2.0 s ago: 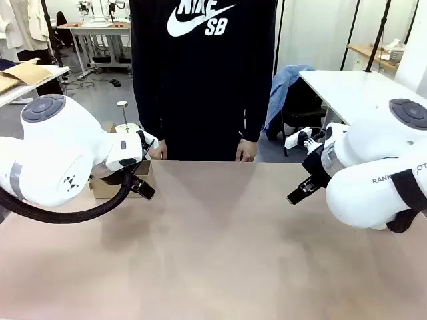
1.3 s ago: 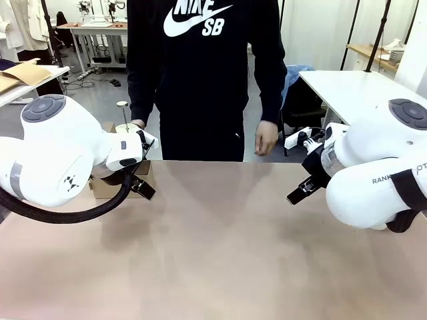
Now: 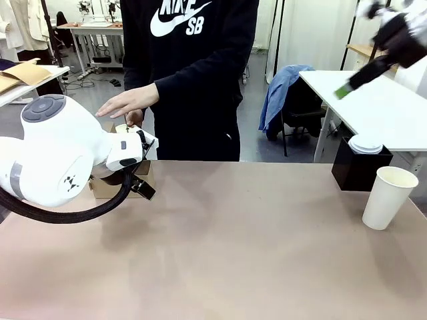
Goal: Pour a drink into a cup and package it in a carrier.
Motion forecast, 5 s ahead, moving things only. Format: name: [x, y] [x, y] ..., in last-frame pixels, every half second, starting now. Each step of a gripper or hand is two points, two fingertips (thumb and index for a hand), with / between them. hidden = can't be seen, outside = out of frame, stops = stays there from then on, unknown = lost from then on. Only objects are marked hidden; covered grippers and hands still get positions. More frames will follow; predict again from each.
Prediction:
glass French press: [131, 147] [131, 147] [131, 147] [131, 147] [131, 147] [131, 147] [131, 147] [131, 147] [136, 142] [144, 127] [144, 107]
hand on the left: [130, 124]/[132, 130] [130, 124]/[132, 130] [130, 124]/[132, 130] [129, 124]/[132, 130] [130, 124]/[132, 130] [130, 125]/[132, 131] [130, 126]/[132, 132] outside outside [144, 119]/[147, 129] outside
hand on the right: [111, 117]/[96, 115] [112, 119]/[98, 118] [113, 121]/[100, 120] [115, 124]/[101, 123] [116, 128]/[105, 125] [118, 132]/[110, 128] [121, 133]/[113, 132] [124, 134]/[115, 134] [131, 128]/[119, 127] [142, 109]/[128, 106] [145, 85]/[131, 81]
robot's right gripper: [356, 88]/[342, 95] outside outside outside outside [417, 181]/[426, 197] [406, 188]/[415, 204] [402, 185]/[408, 201] [391, 183]/[397, 199] [379, 186]/[384, 202] [368, 188]/[375, 204]

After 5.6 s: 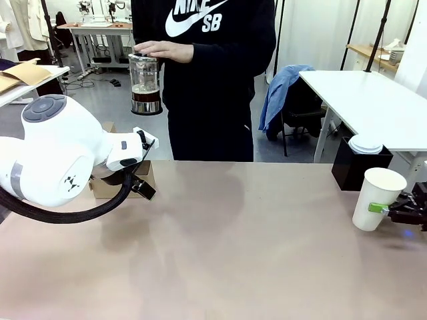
glass French press: [145, 83] [144, 87] [162, 89] [184, 92] [207, 95] [236, 99] [249, 103] [254, 102] [259, 99] [261, 96] [256, 105]
tall white paper cup: [378, 199] [378, 200] [374, 179] [318, 142] [284, 136] [278, 141] stops
hand on the left: outside outside outside [175, 68]/[171, 81] [201, 67]/[196, 84] [232, 77]/[227, 88] [249, 77]/[249, 87] [262, 75]/[260, 86] [271, 71]/[269, 83] [276, 71]/[272, 81] [261, 73]/[252, 85]
hand on the right: [149, 55]/[135, 51] [149, 59]/[135, 54] [170, 59]/[154, 55] [197, 64]/[178, 59] [222, 68]/[208, 64] [246, 71]/[234, 68] [257, 80]/[278, 94] [265, 77]/[290, 105] [270, 77]/[293, 109] [274, 77]/[294, 109] [262, 81]/[290, 93]
robot's right gripper: [362, 192]/[368, 206] [362, 192]/[369, 207] [364, 173]/[367, 186] [312, 135]/[306, 146] [273, 127]/[262, 132] [274, 135]/[264, 140] stops

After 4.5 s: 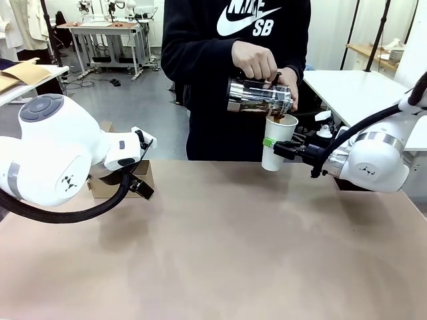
glass French press: [261, 96] [256, 105] [204, 120] [153, 134] [129, 144] stops
hand on the left: [276, 71]/[272, 81] [261, 73]/[252, 85] [208, 90]/[203, 101] [156, 108]/[155, 116] [137, 122]/[140, 130] [132, 125]/[138, 135] [173, 159]/[168, 165] [196, 156]/[193, 163] [222, 149]/[221, 162] [246, 140]/[247, 162] [265, 133]/[268, 163]
hand on the right: [274, 77]/[294, 109] [262, 81]/[290, 93] [209, 95]/[219, 101] [155, 110]/[149, 110] [166, 122]/[160, 126] [216, 128]/[218, 139] [283, 137]/[290, 141] [329, 130]/[338, 136] [329, 125]/[337, 133] [296, 116]/[303, 126] [270, 111]/[274, 121]

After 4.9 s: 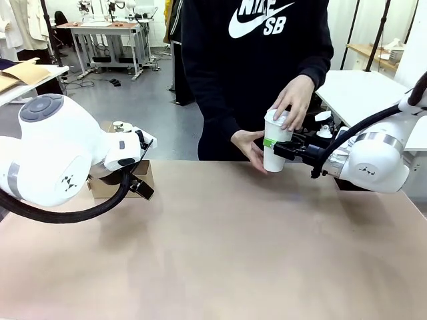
glass French press: [127, 146] [127, 146] [127, 146] [127, 146] [132, 145] [143, 143] [197, 128] [271, 108] [315, 96] [334, 83] [334, 77]
tall white paper cup: [278, 142] [278, 142] [278, 143] [278, 143] [278, 143] [278, 143] [281, 125] [288, 83] [294, 60] [296, 54] [296, 54]
white plastic cup lid: [281, 117] [282, 119] [282, 121] [282, 121] [282, 121] [282, 121] [286, 101] [295, 49] [301, 19] [302, 12] [302, 12]
hand on the left: [265, 133]/[268, 163] [266, 133]/[268, 162] [240, 140]/[239, 161] [179, 154]/[173, 160] [151, 147]/[148, 151] [148, 126]/[151, 132] [192, 107]/[194, 117] [260, 93]/[258, 104] [308, 89]/[306, 98] [329, 79]/[327, 86] [330, 73]/[327, 80]
hand on the right: [270, 110]/[275, 120] [267, 114]/[272, 125] [265, 116]/[270, 127] outside [257, 150]/[258, 154] [259, 144]/[260, 150] [254, 129]/[255, 135] [249, 115]/[249, 120] outside outside outside
robot's right gripper: [275, 136]/[265, 141] [275, 136]/[265, 141] [275, 136]/[265, 141] [275, 136]/[265, 141] [275, 136]/[265, 141] [275, 136]/[265, 141] [278, 123]/[268, 128] [281, 77]/[273, 81] [285, 44]/[277, 46] [287, 48]/[278, 51] [286, 48]/[278, 51]

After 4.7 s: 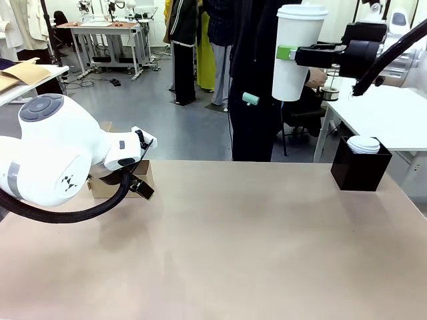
glass French press: [332, 81] [336, 74] [350, 76] [367, 81] [376, 83] stops
brown cardboard cup carrier: [121, 171] [121, 171] [121, 171] [121, 171] [121, 171] [121, 171] [121, 171] [123, 166] [125, 161] [137, 161] [185, 181]
short white lidded cup: hidden [100, 164] [100, 164] [100, 164] [100, 164] [100, 164] [100, 164] [102, 158] [104, 151] [115, 150] [160, 171]
hand on the left: [326, 76]/[324, 83] [332, 71]/[329, 79] [343, 73]/[340, 79] [355, 77]/[353, 83] outside outside [287, 118]/[291, 123] [293, 118]/[297, 122] [299, 118]/[304, 121] [303, 117]/[309, 120] [302, 117]/[307, 119]
robot's left gripper: [152, 198]/[130, 183] [152, 198]/[130, 183] [143, 175]/[119, 162] [129, 131]/[100, 123] [130, 134]/[101, 130] [120, 136]/[111, 136] [117, 137]/[114, 136] [115, 137]/[115, 137] [116, 137]/[115, 137] [125, 117]/[124, 117] [176, 135]/[175, 135]

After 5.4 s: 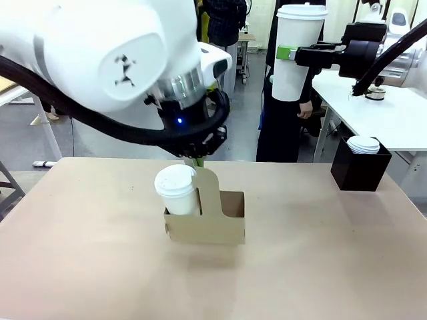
tall white paper cup: [296, 54] [296, 54] [296, 54] [296, 54] [295, 67] [290, 100] [278, 146] [275, 156] [262, 161] [240, 175] [234, 187]
white plastic cup lid: [302, 12] [302, 12] [302, 12] [302, 12] [301, 26] [297, 61] [282, 111] [279, 124] [267, 129] [243, 144] [238, 157]
brown cardboard cup carrier: [205, 210] [208, 222] [210, 229] stops
short white lidded cup: [181, 197] [186, 209] [189, 215] stops
hand on the left: [298, 115]/[303, 118] [278, 112]/[282, 115] [265, 111]/[270, 115] outside outside [220, 110]/[218, 113] [201, 119]/[198, 121] [192, 127]/[189, 130] [204, 134]/[201, 137] [204, 144]/[201, 148] [197, 158]/[192, 162]
hand on the right: outside outside outside [278, 106]/[280, 109] [275, 109]/[278, 111] outside [252, 121]/[256, 127] [261, 122]/[265, 128] outside [274, 142]/[278, 148] [265, 149]/[268, 155]
robot's left gripper: [203, 165]/[202, 165] [211, 181]/[210, 181] [214, 188]/[213, 188] [222, 188]/[206, 187] [224, 174]/[197, 173] [208, 151]/[172, 148] [146, 171]/[132, 150] [143, 172]/[131, 149] [123, 181]/[115, 159] [104, 179]/[105, 156] [104, 179]/[104, 155]
robot's right gripper: [287, 48]/[278, 50] [287, 48]/[278, 50] [287, 48]/[278, 50] [287, 48]/[278, 50] [286, 53]/[278, 56] [276, 93]/[279, 99] [262, 140]/[269, 151] [258, 148]/[265, 160] [243, 152]/[252, 166] [222, 166]/[231, 181] [218, 179]/[227, 194]

